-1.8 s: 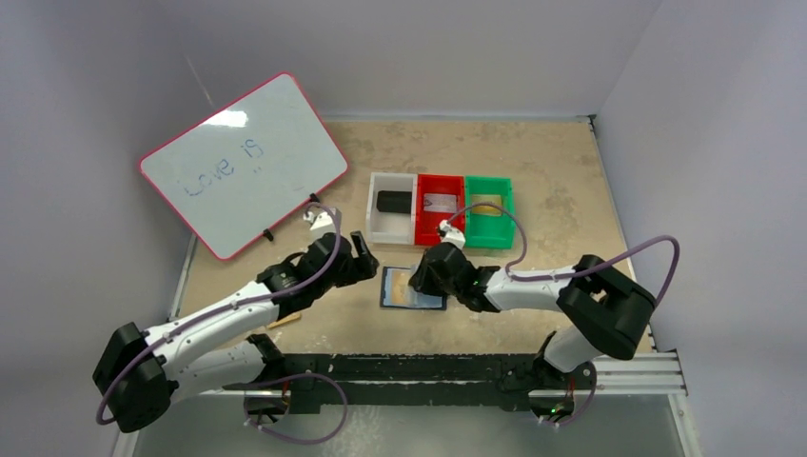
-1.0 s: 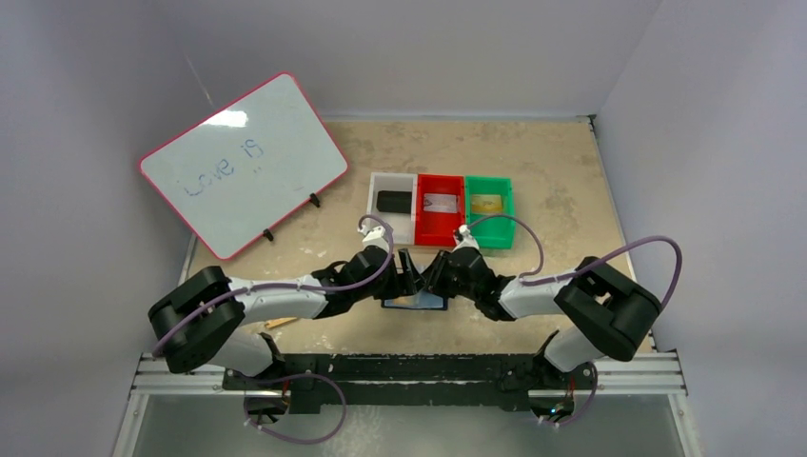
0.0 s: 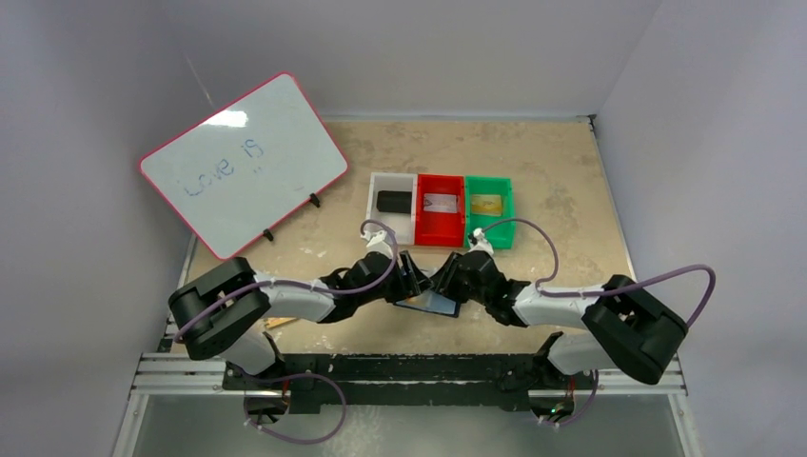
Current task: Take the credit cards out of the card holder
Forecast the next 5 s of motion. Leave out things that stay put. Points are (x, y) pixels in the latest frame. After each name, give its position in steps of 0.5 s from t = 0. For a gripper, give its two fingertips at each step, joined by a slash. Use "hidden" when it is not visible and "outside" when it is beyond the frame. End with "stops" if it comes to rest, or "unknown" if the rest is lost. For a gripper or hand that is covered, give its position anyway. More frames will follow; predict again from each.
blue card holder: (429, 293) (432, 295) (439, 297) (441, 298) (442, 299) (439, 298) (417, 290) stops
gold card with black stripe: (416, 290) (420, 292) hidden hidden hidden (427, 289) (405, 290) stops
robot's left gripper: (416, 289)/(433, 285) (419, 292)/(430, 287) (418, 295)/(426, 291) (436, 300)/(444, 300) (445, 318)/(454, 318) (420, 296)/(433, 297) (371, 281)/(390, 278) (372, 285)/(389, 283) (384, 291)/(397, 290) (385, 290)/(396, 288) (385, 288)/(391, 287)
robot's right gripper: (424, 283)/(432, 286) (424, 284)/(434, 288) (431, 279)/(444, 285) (447, 268)/(461, 276) (448, 271)/(454, 275) (437, 291)/(443, 294) (413, 281)/(419, 282) (406, 282)/(412, 282) (405, 286)/(409, 286) stops

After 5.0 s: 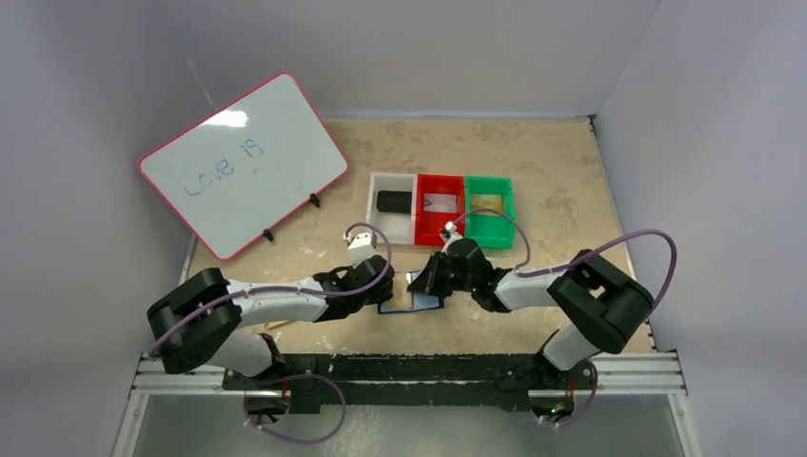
gold card with black stripe: (400, 292) (406, 290) (406, 290) (408, 290) (409, 290) (410, 290) (412, 289) (416, 289) (416, 289) (417, 289) (417, 282)
robot's left gripper: (385, 287)/(391, 286) (381, 287)/(387, 286) (389, 281)/(398, 281) (398, 291)/(402, 291) (398, 291)/(401, 291) (398, 291)/(400, 291) (396, 291)/(399, 290) (396, 292)/(404, 292) (401, 295)/(406, 295) (401, 295)/(405, 295) (386, 281)/(393, 282)

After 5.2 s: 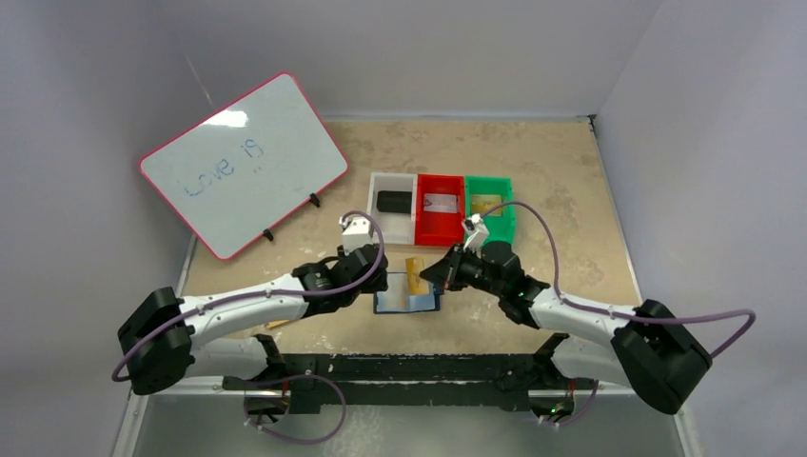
gold card with black stripe: (417, 276) (433, 245) hidden hidden hidden hidden hidden hidden hidden (487, 205) (486, 205)
robot's left gripper: (367, 273)/(385, 273) (323, 260)/(352, 255) (317, 256)/(348, 250) (319, 258)/(350, 252) (319, 258)/(350, 251) (318, 258)/(349, 252) (312, 261)/(344, 255) stops
robot's right gripper: (421, 273)/(421, 273) (432, 252)/(432, 252) (467, 205)/(467, 205) (496, 200)/(496, 200) (497, 202)/(497, 202) (486, 197)/(486, 197) (483, 201)/(483, 201) (481, 203)/(481, 201) (485, 206)/(488, 196) (484, 187)/(491, 177) (488, 200)/(488, 200)

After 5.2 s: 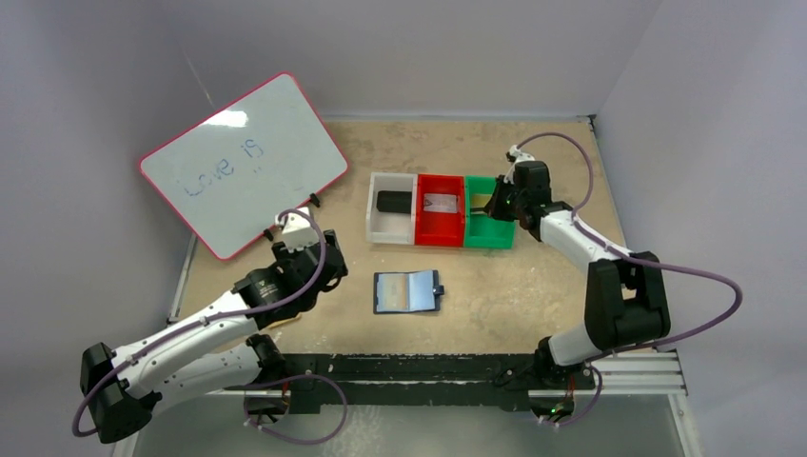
robot's right gripper: (485, 209)/(485, 209) (477, 214)/(477, 214) (477, 216)/(477, 216) (475, 210)/(475, 210) (476, 195)/(484, 197) (477, 204)/(507, 211) (445, 236)/(473, 241) (397, 271)/(424, 271) (383, 282)/(411, 280) (387, 287)/(410, 286) (393, 287)/(401, 287)

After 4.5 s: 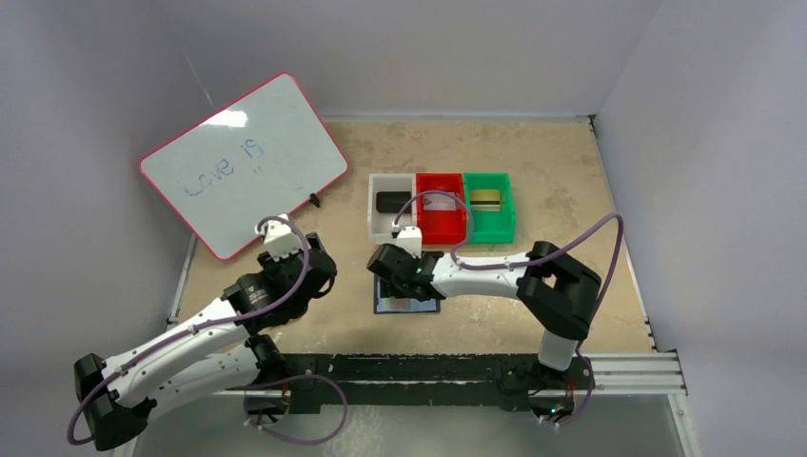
robot's left gripper: (297, 267)/(326, 255) (300, 267)/(329, 256) (299, 266)/(327, 254) (291, 265)/(319, 252) (293, 265)/(320, 253) (313, 267)/(340, 257) (366, 282)/(389, 276) (385, 290)/(404, 282) (390, 294)/(401, 284) (376, 298)/(387, 289) (386, 303)/(394, 298)

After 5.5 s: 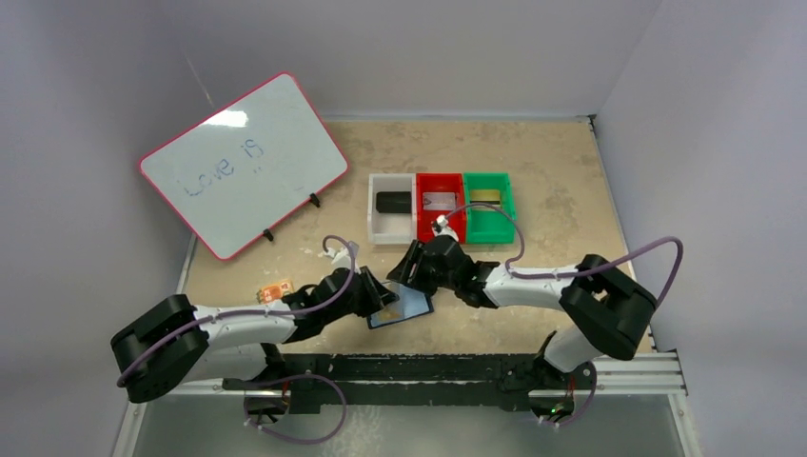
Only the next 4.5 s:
robot's left gripper: (394, 299)/(397, 297) (410, 302)/(415, 301) (409, 296)/(419, 294) (371, 282)/(382, 279) (368, 292)/(379, 289) (372, 301)/(384, 299) (381, 298)/(389, 296) (381, 298)/(387, 296) (371, 297)/(386, 294) (383, 296)/(390, 295)
robot's right gripper: (389, 275)/(404, 281) (417, 254)/(436, 263) (428, 262)/(441, 268) (410, 271)/(420, 273) (393, 285)/(401, 285) (390, 295)/(397, 295) (394, 298)/(400, 299) (400, 301)/(401, 301) stops

